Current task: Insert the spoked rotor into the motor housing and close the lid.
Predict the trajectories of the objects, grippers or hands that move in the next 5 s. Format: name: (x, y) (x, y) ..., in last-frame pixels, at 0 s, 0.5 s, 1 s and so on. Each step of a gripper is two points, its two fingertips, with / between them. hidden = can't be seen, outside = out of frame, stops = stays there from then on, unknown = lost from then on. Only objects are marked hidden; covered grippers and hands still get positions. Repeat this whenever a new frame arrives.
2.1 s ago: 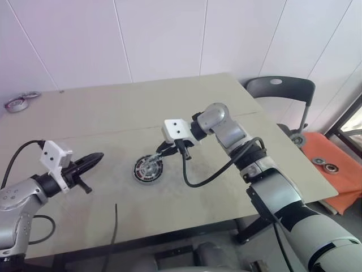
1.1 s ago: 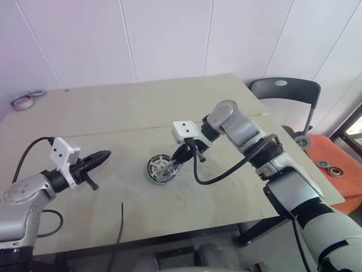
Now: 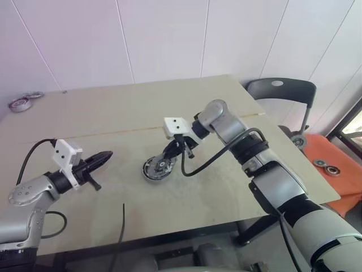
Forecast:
round silver motor housing: (157, 170) (149, 178) (158, 187) (155, 188) stops
grey hinged lid: (162, 164) (143, 148) (180, 176) (171, 176) stops
spoked rotor: (157, 168) (145, 177) (158, 185) (155, 186) stops
left gripper: (111, 151)/(113, 153) (111, 150)/(113, 151) (111, 150)/(113, 152) (111, 151)/(113, 152) (117, 149)/(119, 151) (123, 153)/(124, 155) (125, 152)/(127, 154) (127, 152)/(129, 154) (137, 163)/(138, 165) (137, 169)/(139, 178) (151, 175)/(153, 192)
right gripper: (163, 153)/(164, 158) (145, 132)/(145, 139) (154, 138)/(159, 151) (170, 132)/(176, 146) (207, 150)/(215, 163) (204, 181)/(205, 184) (177, 183)/(179, 186) (163, 179)/(165, 182) (177, 162)/(179, 164) (182, 155)/(184, 157) (182, 155)/(184, 158)

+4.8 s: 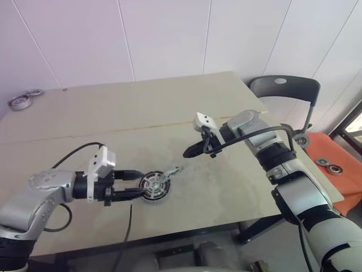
round silver motor housing: (154, 188) (154, 187) (155, 187) (157, 183) (157, 182) stops
spoked rotor: (154, 186) (154, 185) (155, 185) (157, 181) (157, 180) stops
left gripper: (144, 175)/(147, 192) (161, 176)/(163, 193) (163, 175)/(167, 189) (156, 176)/(161, 187) (153, 172)/(158, 182) (154, 169)/(158, 177) (156, 169)/(160, 176) (156, 167)/(160, 174) (156, 166)/(160, 173) stops
right gripper: (183, 155)/(184, 158) (181, 156)/(183, 158) (184, 157)/(186, 159) (182, 157)/(184, 160) (181, 158)/(183, 160) (189, 165)/(191, 167) (196, 174)/(198, 176) (189, 172)/(191, 174) (181, 184)/(183, 187) (178, 187)/(180, 189) (177, 187)/(179, 189)

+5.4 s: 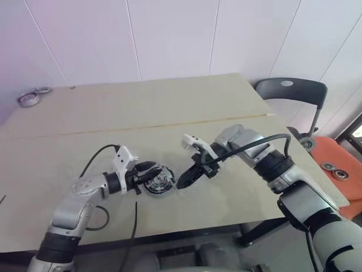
round silver motor housing: (159, 182) (158, 181) (160, 176) (165, 169) (163, 170) stops
grey hinged lid: (169, 177) (164, 178) (164, 172) (170, 160) (171, 162) (173, 164) (172, 164) (171, 164) (171, 163) (170, 163) (166, 164)
spoked rotor: (159, 180) (158, 179) (160, 175) (165, 167) (163, 168) (161, 168) stops
left gripper: (157, 163)/(162, 170) (156, 162)/(157, 172) (160, 157)/(159, 168) (167, 148)/(169, 158) (161, 152)/(165, 160) (156, 155)/(161, 163) (145, 154)/(150, 161) (138, 154)/(143, 161) (136, 154)/(142, 161) stops
right gripper: (176, 186)/(178, 189) (162, 187)/(164, 190) (153, 186)/(155, 189) (153, 185)/(155, 187) (158, 178)/(160, 181) (163, 172)/(165, 175) (180, 174)/(182, 176) (196, 177)/(198, 179) (187, 176)/(189, 179) (180, 175)/(182, 177) (171, 175)/(173, 177)

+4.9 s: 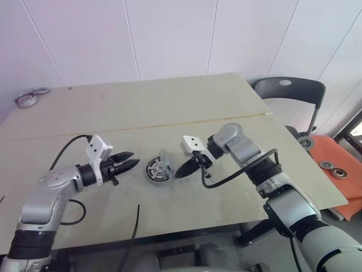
grey hinged lid: (167, 164) (162, 164) (162, 164) (160, 166) stops
left gripper: (134, 153)/(140, 160) (135, 154)/(140, 160) (133, 153)/(139, 160) (132, 152)/(138, 158) (131, 151)/(137, 157) (129, 150)/(136, 157) (128, 151)/(134, 157) (127, 151)/(133, 157) (130, 150)/(135, 157) stops
right gripper: (175, 176)/(176, 178) (158, 171)/(160, 173) (151, 168)/(153, 170) (147, 169)/(149, 171) (144, 171)/(146, 173) (146, 165)/(150, 169) (148, 154)/(155, 159) (154, 155)/(158, 165) (164, 162)/(160, 179) (157, 161)/(152, 177) (149, 166)/(145, 182)

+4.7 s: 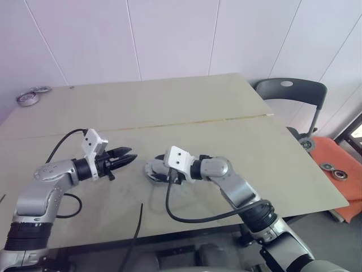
round silver motor housing: (161, 171) (160, 170) (159, 169) (160, 169) (166, 163) (168, 160) (168, 159) (166, 160) stops
grey hinged lid: (161, 167) (160, 166) (159, 166) (160, 165) (166, 160) (168, 156) (168, 156) (166, 157) stops
left gripper: (132, 148)/(137, 155) (132, 150)/(137, 157) (131, 151)/(137, 158) (130, 150)/(136, 157) (129, 148)/(135, 154) (129, 148)/(135, 154) (127, 148)/(133, 154) (118, 152)/(125, 157) (113, 154)/(121, 159) stops
right gripper: (154, 158)/(150, 175) (146, 172)/(141, 187) (138, 186)/(132, 199) (141, 189)/(135, 202) (157, 179)/(153, 193) (172, 179)/(171, 195) (167, 153)/(166, 169) (163, 137)/(161, 152) (165, 141)/(163, 155) (165, 144)/(163, 158) (161, 149)/(161, 163)

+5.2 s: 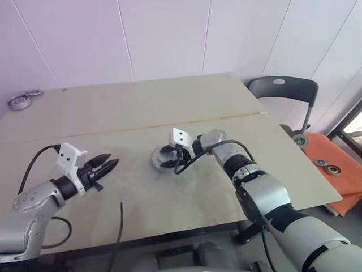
left gripper: (111, 154)/(119, 159) (114, 153)/(121, 158) (114, 152)/(122, 157) (114, 153)/(122, 158) (114, 153)/(122, 158) (115, 153)/(123, 158) (117, 153)/(124, 158) stops
right gripper: (159, 151)/(159, 165) (162, 146)/(161, 166) (163, 146)/(161, 166) (162, 148)/(159, 167) (161, 149)/(158, 165) (160, 149)/(157, 164) (159, 149)/(155, 164) (157, 148)/(152, 164) (156, 149)/(152, 165) (156, 149)/(153, 165) (158, 150)/(156, 166)

